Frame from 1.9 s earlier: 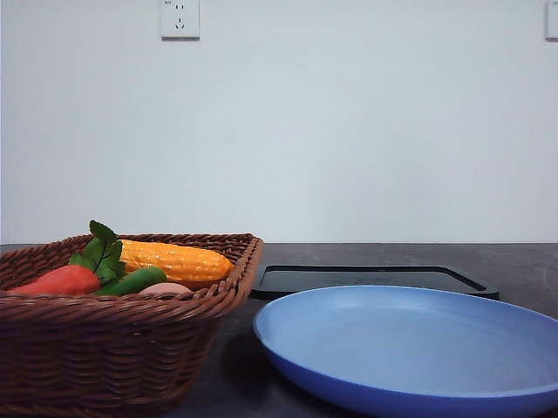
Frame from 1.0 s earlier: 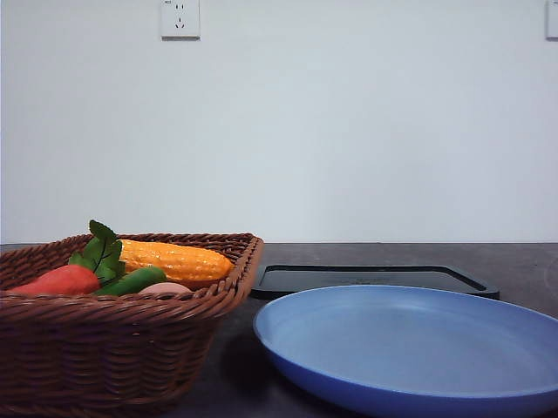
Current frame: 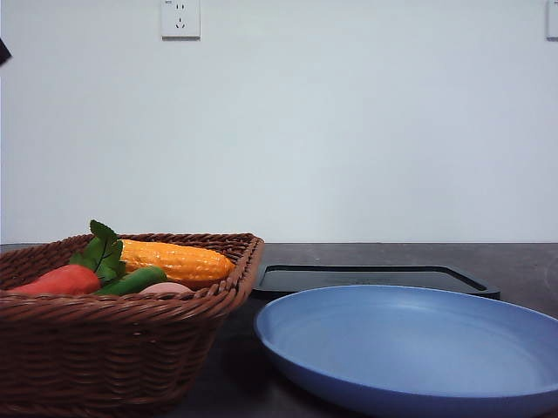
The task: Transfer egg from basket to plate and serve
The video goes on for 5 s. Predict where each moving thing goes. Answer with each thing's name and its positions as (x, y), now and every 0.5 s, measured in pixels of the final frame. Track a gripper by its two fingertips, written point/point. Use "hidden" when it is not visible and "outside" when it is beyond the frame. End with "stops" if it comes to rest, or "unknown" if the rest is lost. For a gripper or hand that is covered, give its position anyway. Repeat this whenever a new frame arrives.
brown egg: (166, 307) (166, 307) (166, 307) (166, 307) (166, 307) (166, 307) (166, 307) (162, 306) (154, 304) (152, 300) (142, 271)
blue plate: (418, 348) (418, 348) (418, 348) (422, 341) (426, 329) (432, 293) stops
robot's left gripper: (3, 58)/(3, 58) (19, 97)/(47, 58) (22, 96)/(51, 56) (25, 95)/(53, 55) (63, 79)/(93, 21) (123, 192)/(169, 162) (155, 281)/(206, 270) (139, 333)/(192, 330) (152, 338)/(194, 336) (157, 347)/(183, 347) (151, 236)/(174, 234)
robot's right gripper: (555, 82)/(555, 82) (534, 182)/outside (539, 321)/outside (526, 336)/(528, 337) (542, 309)/(542, 309) (546, 281)/(546, 281) stops

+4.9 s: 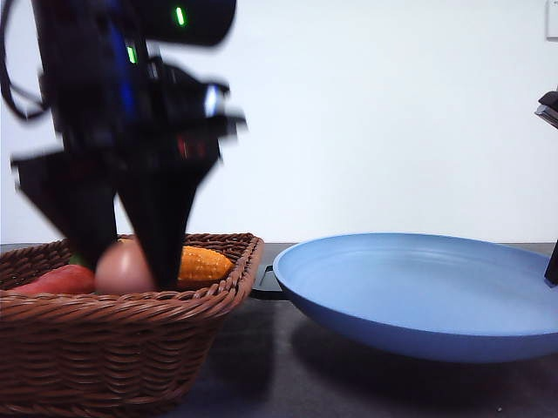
brown egg: (128, 273) (229, 257) (330, 242) (405, 233) (428, 238) (427, 215) (423, 206) (383, 239) (380, 252) (387, 262) (397, 264)
blue plate: (432, 295) (447, 288) (461, 280) (473, 276) (481, 280) (436, 242) (400, 217) (373, 246) (375, 260) (376, 268) (376, 268)
robot's left gripper: (142, 318)/(166, 319) (286, 74)/(309, 58) (408, 201)/(441, 192) (420, 258)/(459, 254) (419, 258)/(503, 248) (330, 42)/(389, 6) outside outside outside outside outside
robot's right gripper: (546, 281)/(546, 281) (550, 292)/(550, 292) outside outside outside outside (489, 212)/(489, 212) (440, 243)/(440, 243) (436, 264)/(454, 275) (455, 226)/(475, 236) (468, 103)/(468, 103)

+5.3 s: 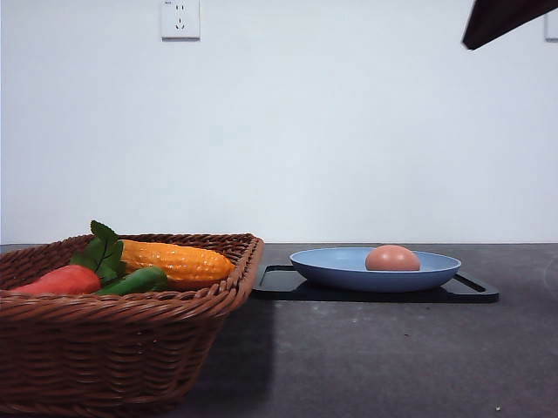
robot's right gripper: (461, 42)/(461, 42) (521, 76)/(521, 76) (542, 48)/(542, 48) outside outside outside outside outside outside outside outside

